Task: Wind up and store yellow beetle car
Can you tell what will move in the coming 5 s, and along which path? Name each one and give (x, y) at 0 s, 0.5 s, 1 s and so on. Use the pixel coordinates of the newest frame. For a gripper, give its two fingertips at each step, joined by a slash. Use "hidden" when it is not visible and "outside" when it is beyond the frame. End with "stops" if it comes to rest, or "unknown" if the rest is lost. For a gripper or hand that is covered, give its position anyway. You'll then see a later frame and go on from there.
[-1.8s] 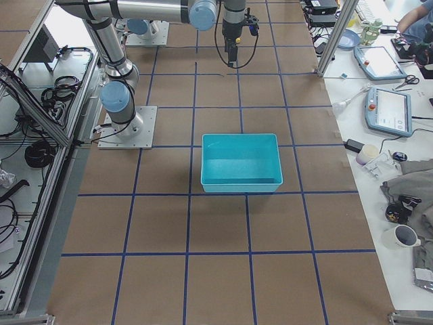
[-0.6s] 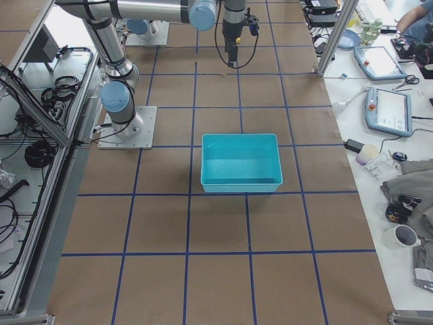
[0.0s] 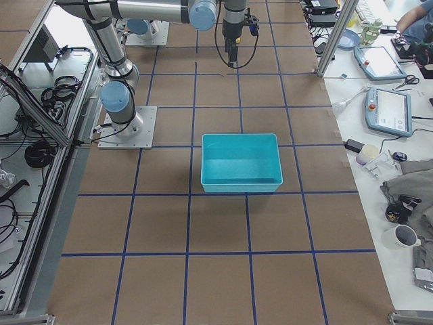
robot's left gripper: outside outside outside outside outside outside (233, 6)/(221, 10) (241, 16)/(228, 16) (241, 25)/(229, 24) (241, 31)/(230, 31) (240, 33)/(230, 33)

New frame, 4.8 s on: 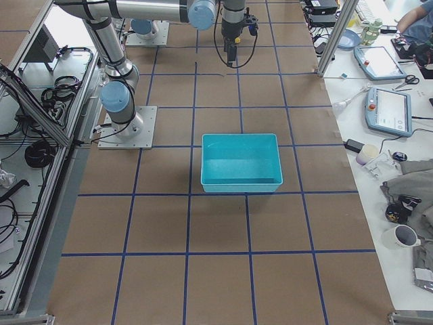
yellow beetle toy car: (237, 39) (237, 38) (236, 37) (236, 37) hidden hidden hidden hidden hidden hidden (256, 101)
robot's left gripper: (241, 32)/(230, 33) (240, 33)/(230, 34) (238, 34)/(232, 34) (238, 32)/(232, 32) (237, 29)/(231, 29) (237, 28)/(231, 28) (236, 26)/(230, 26) (240, 24)/(227, 25) stops

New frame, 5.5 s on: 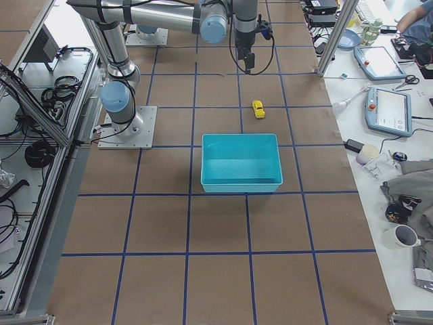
yellow beetle toy car: (258, 109) (258, 109) (258, 109) (258, 109) (258, 109) (258, 109) (259, 107) (260, 107) (256, 121) (252, 135) (247, 148)
robot's left gripper: (242, 22)/(229, 24) (245, 15)/(233, 20) outside outside stops
robot's right gripper: (241, 61)/(248, 73) (252, 75)/(269, 82) (253, 90)/(271, 93) (249, 101)/(266, 103) (249, 105)/(266, 107) (248, 107)/(265, 109) (253, 108)/(261, 109) (257, 103)/(267, 103) (253, 115)/(264, 116) (243, 145)/(253, 146) (240, 160)/(249, 160)

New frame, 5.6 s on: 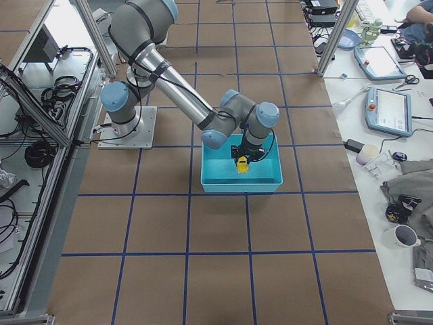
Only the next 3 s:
robot's right gripper: (236, 162)/(246, 163) (233, 156)/(253, 158) (228, 133)/(248, 142) (232, 95)/(241, 111) (236, 68)/(238, 84) (232, 54)/(233, 69) (228, 46)/(228, 61)

